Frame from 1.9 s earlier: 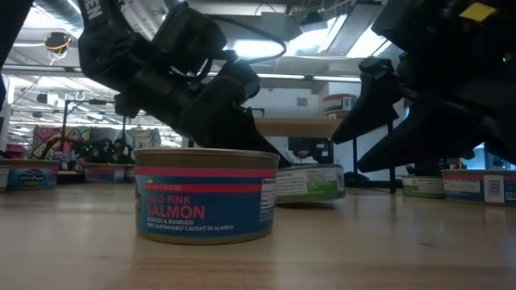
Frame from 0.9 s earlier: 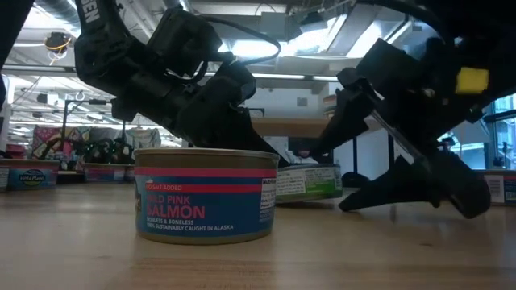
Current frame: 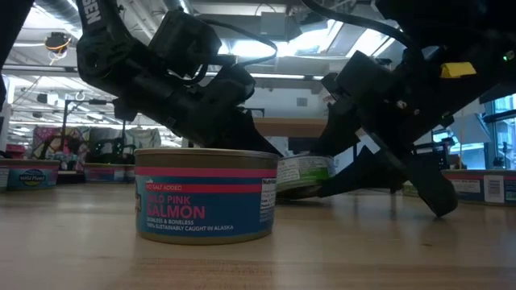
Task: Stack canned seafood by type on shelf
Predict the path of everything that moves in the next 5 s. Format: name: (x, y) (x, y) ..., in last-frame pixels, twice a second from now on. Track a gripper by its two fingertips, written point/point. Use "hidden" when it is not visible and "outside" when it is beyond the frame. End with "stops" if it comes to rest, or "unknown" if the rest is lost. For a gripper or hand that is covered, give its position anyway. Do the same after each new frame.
green-labelled seafood can: (298, 176) (297, 147) (262, 67) (244, 86) (240, 102) (238, 112) (237, 115) (235, 115) (229, 116) stops
robot's left gripper: (280, 178)/(282, 176) (252, 135)/(252, 131) (169, 114)/(165, 110) (156, 113)/(151, 109) (156, 113)/(150, 110) (156, 113)/(149, 111) (155, 115)/(148, 112) (154, 116)/(147, 114) (153, 117)/(146, 115) (153, 116)/(147, 114) (169, 96)/(163, 92)
robot's right gripper: (314, 200)/(304, 180) (308, 145)/(303, 132) (268, 67)/(270, 60) (242, 76)/(246, 72) (240, 107)/(245, 102) (236, 108)/(246, 100) (246, 102)/(258, 97) (242, 113)/(255, 114) (235, 115)/(248, 115) (239, 92)/(250, 94) (263, 99)/(259, 102)

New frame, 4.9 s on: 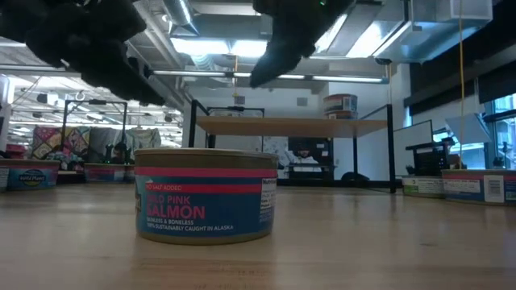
blue and pink salmon can: (206, 196) (206, 196) (206, 196) (206, 196) (206, 196) (203, 194) (208, 180) (214, 171) (213, 170) (210, 169) (210, 166)
robot's left gripper: (163, 102)/(157, 99) (201, 113)/(199, 107) (238, 111)/(237, 103) (222, 117)/(221, 106) (224, 124)/(217, 112) (187, 156)/(175, 150) (203, 171)/(198, 167) (206, 171)/(202, 167) (208, 171)/(206, 165) stops
robot's right gripper: (253, 81)/(252, 87) (349, 156)/(323, 149) (390, 180)/(356, 168) (385, 166)/(350, 159) (354, 115)/(324, 119) (338, 116)/(298, 124) (291, 138)/(248, 120) (267, 162)/(237, 121) (273, 206)/(246, 155) (233, 208)/(215, 157) (226, 193)/(217, 159)

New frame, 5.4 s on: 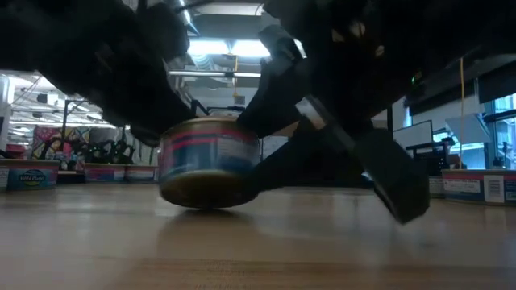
blue and pink salmon can: (210, 163) (249, 126) (288, 94) (323, 80) (339, 99) (346, 109) stops
blue and pink salmon can: (485, 187) (485, 187) (485, 187) (485, 187) (485, 187) (485, 187) (485, 187) (485, 187) (469, 187) (406, 186) (323, 185)
robot's left gripper: (212, 146)/(208, 140) (195, 97)/(190, 88) (176, 103)/(170, 96) (177, 102)/(172, 95) (180, 101)/(175, 95) stops
robot's right gripper: (236, 179)/(226, 148) (261, 131)/(252, 109) (307, 103)/(298, 87) (332, 74)/(329, 64) (345, 105)/(342, 96) (349, 112)/(345, 101) (369, 87)/(359, 84) (459, 137)/(444, 134) (466, 175)/(454, 170) (402, 184)/(393, 181) (318, 193)/(315, 191)

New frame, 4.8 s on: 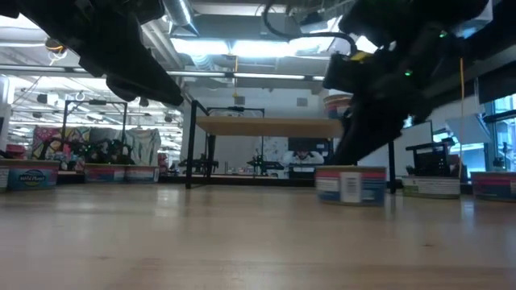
blue and pink salmon can: (351, 185) (296, 184) (294, 184) (294, 184) (294, 184) (292, 182) (290, 175) (291, 174) (291, 174) (290, 172) (296, 152)
robot's left gripper: (180, 102)/(177, 95) (197, 118)/(196, 113) (247, 123)/(250, 118) (281, 143)/(285, 140) (276, 161)/(280, 159) (277, 173)/(282, 171) (272, 179)/(278, 176) (272, 179)/(278, 176) (273, 178)/(279, 174) (273, 178)/(279, 174) (269, 155)/(272, 148)
robot's right gripper: (347, 192)/(342, 189) (278, 191)/(279, 188) (306, 115)/(301, 117) (347, 130)/(338, 130) (342, 124)/(329, 124) (341, 141)/(321, 136) (311, 169)/(296, 151) (317, 175)/(302, 149) (315, 195)/(300, 164) (303, 192)/(292, 165) (310, 174)/(300, 152)

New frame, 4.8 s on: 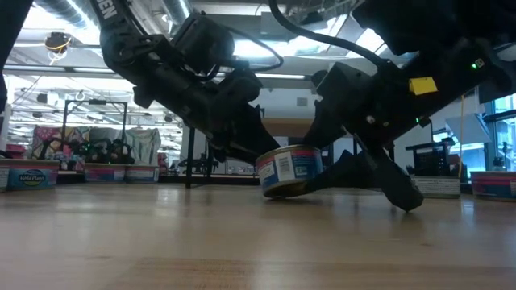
blue and pink salmon can: (289, 172) (307, 123) (321, 73) (335, 49) (344, 67) (347, 85) stops
robot's left gripper: (275, 172)/(281, 167) (246, 131)/(247, 125) (222, 122)/(219, 117) stops
robot's right gripper: (303, 188)/(293, 165) (320, 131)/(311, 113) (331, 71)/(326, 59) (340, 33)/(341, 21) (348, 78)/(348, 67) (348, 91)/(347, 82) (349, 94)/(348, 82) stops

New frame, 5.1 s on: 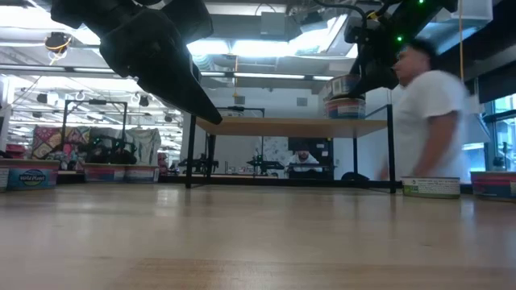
robot's left gripper: (219, 121)/(216, 119) (219, 121)/(216, 119) (219, 121)/(217, 119) (220, 120)/(218, 117) (219, 121)/(217, 118) (228, 114)/(226, 109) (193, 143)/(184, 137) (117, 131)/(82, 111) (134, 163)/(101, 153) (150, 164)/(126, 154) (148, 195)/(120, 192)
robot's right gripper: (349, 95)/(348, 80) (349, 88)/(348, 75) (337, 82)/(337, 76) (324, 107)/(326, 90) (324, 102)/(326, 85) (301, 57)/(299, 47) (316, 23)/(308, 32) (336, 20)/(322, 38) (347, 120)/(327, 110) (325, 165)/(312, 141) (320, 161)/(309, 137)

